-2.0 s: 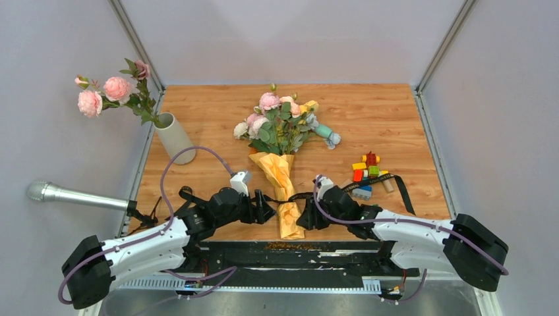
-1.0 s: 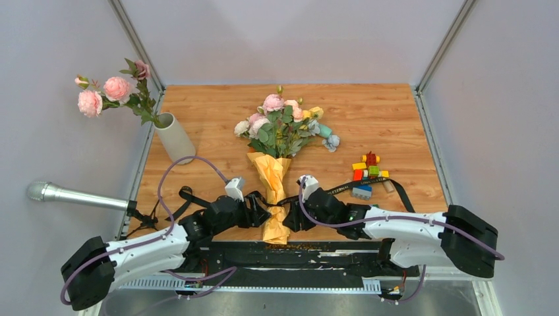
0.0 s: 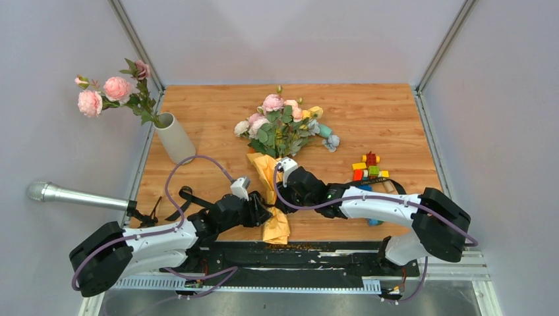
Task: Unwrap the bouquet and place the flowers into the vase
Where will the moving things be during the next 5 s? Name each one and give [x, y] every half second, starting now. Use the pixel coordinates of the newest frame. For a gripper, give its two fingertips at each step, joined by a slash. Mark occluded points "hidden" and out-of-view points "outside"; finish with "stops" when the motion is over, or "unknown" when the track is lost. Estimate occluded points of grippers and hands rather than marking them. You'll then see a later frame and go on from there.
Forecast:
robot's right gripper: [276, 204]/[280, 202] [273, 205]/[276, 203] [274, 204]/[277, 201] [275, 202]/[277, 201] [290, 201]/[290, 201] [279, 204]/[281, 202] [271, 207]/[274, 203] [271, 205]/[273, 202] [275, 203]/[275, 203] [285, 202]/[286, 201] [269, 204]/[272, 200]

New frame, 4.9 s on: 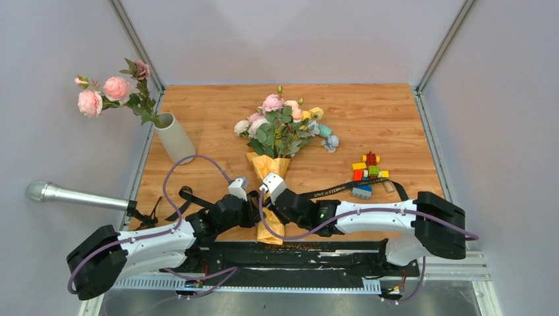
robot's left gripper: [264, 214]/[264, 214] [264, 214]/[264, 214] [264, 214]/[264, 214] [264, 214]/[264, 214] [262, 214]/[263, 214] [254, 203]/[266, 206] [266, 202]/[274, 207] [270, 202]/[276, 207] [269, 200]/[274, 205] [268, 200]/[272, 203] [273, 203]/[273, 203]
robot's right gripper: [273, 207]/[276, 204] [268, 205]/[271, 202] [268, 204]/[268, 203] [271, 205]/[272, 205] [283, 207]/[284, 207] [289, 211]/[297, 206] [280, 213]/[291, 208] [274, 216]/[284, 212] [275, 216]/[282, 214] stops

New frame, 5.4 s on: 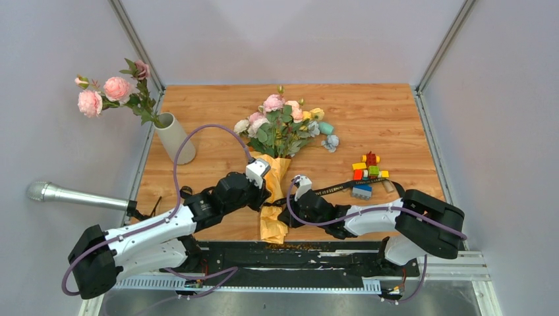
teal toy microphone: [311, 124] [312, 123] [312, 122] [312, 122] [313, 120] [316, 114] [318, 108] [319, 103] [319, 98] [320, 95] [321, 93]
robot's left gripper: [271, 194]/[271, 194] [274, 199]/[278, 203] [294, 185]/[304, 198] [295, 194]/[304, 207] [301, 188]/[301, 188] [297, 185]/[297, 185] [296, 186]/[296, 186] [294, 187]/[294, 187] [291, 186]/[291, 186] [276, 177]/[292, 188] [270, 194]/[281, 203]
robot's right gripper: [279, 216]/[279, 216] [281, 215]/[289, 213] [302, 208]/[317, 206] [314, 207]/[330, 206] [311, 212]/[325, 206] [294, 201]/[302, 193] [285, 204]/[291, 197] [285, 201]/[290, 194] [284, 203]/[289, 197] [287, 203]/[288, 202] [294, 203]/[295, 203]

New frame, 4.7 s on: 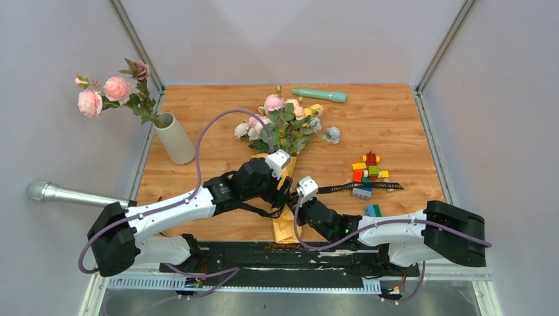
robot's left gripper: [274, 182]/[290, 194] [272, 194]/[282, 202] [279, 196]/[291, 207] [279, 195]/[284, 199] [274, 201]/[274, 201] [259, 201]/[259, 201] [250, 195]/[263, 200] [278, 194]/[292, 208] [281, 197]/[290, 206] [283, 202]/[286, 206] [284, 205]/[284, 205]
robot's right gripper: [288, 203]/[289, 203] [297, 204]/[297, 204] [298, 205]/[299, 205] [301, 206]/[301, 206] [304, 208]/[305, 208] [310, 212]/[311, 212] [307, 208]/[321, 207] [316, 195]/[334, 191] [300, 204]/[313, 196] [295, 203]/[302, 197] [299, 199]/[299, 199]

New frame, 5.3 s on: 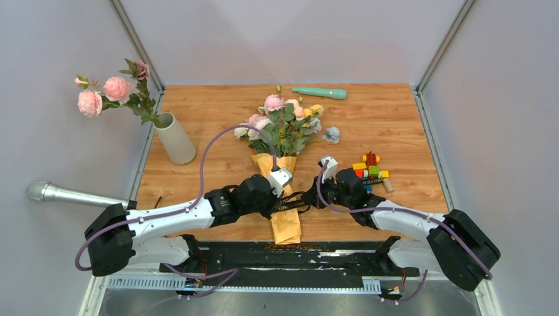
robot's left gripper: [281, 204]/[281, 204] [268, 203]/[268, 203] [244, 204]/[244, 204] [245, 197]/[257, 201] [276, 201]/[287, 213] [282, 198]/[294, 214] [283, 199]/[291, 209] [283, 204]/[284, 205] [282, 202]/[282, 202] [274, 195]/[274, 195] [248, 177]/[248, 177]
robot's right gripper: [302, 195]/[302, 195] [314, 198]/[315, 198] [327, 202]/[328, 202] [324, 200]/[337, 200] [310, 202]/[325, 199] [294, 197]/[310, 190] [290, 203]/[303, 195] [293, 198]/[299, 195] [300, 196]/[300, 196] [313, 188]/[313, 188] [335, 185]/[336, 185]

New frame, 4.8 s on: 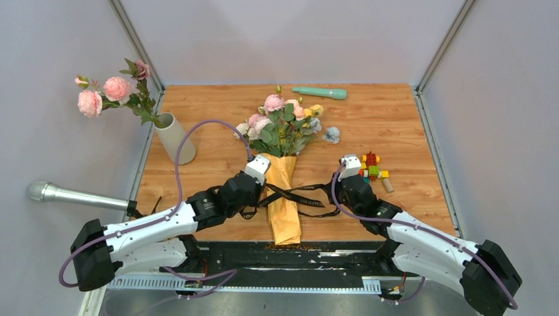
black ribbon with gold lettering: [286, 197] [283, 196] [279, 199] [278, 201] [278, 201] [278, 201] [277, 200] [275, 199] stops
robot's left gripper: [263, 186]/[263, 186] [234, 174]/[234, 174] [217, 187]/[217, 187] [210, 188]/[227, 184] [240, 198]/[258, 200] [241, 205]/[259, 207] [237, 201]/[256, 202] [237, 201]/[254, 202] [235, 204]/[251, 205] stops
robot's right gripper: [325, 186]/[326, 186] [347, 184]/[348, 184] [355, 187]/[356, 187] [345, 186]/[363, 191] [305, 204]/[324, 199] [272, 209]/[291, 202] [268, 203]/[288, 196] [269, 202]/[284, 196] [270, 199]/[285, 194] [273, 194]/[280, 192] [275, 190]/[279, 189]

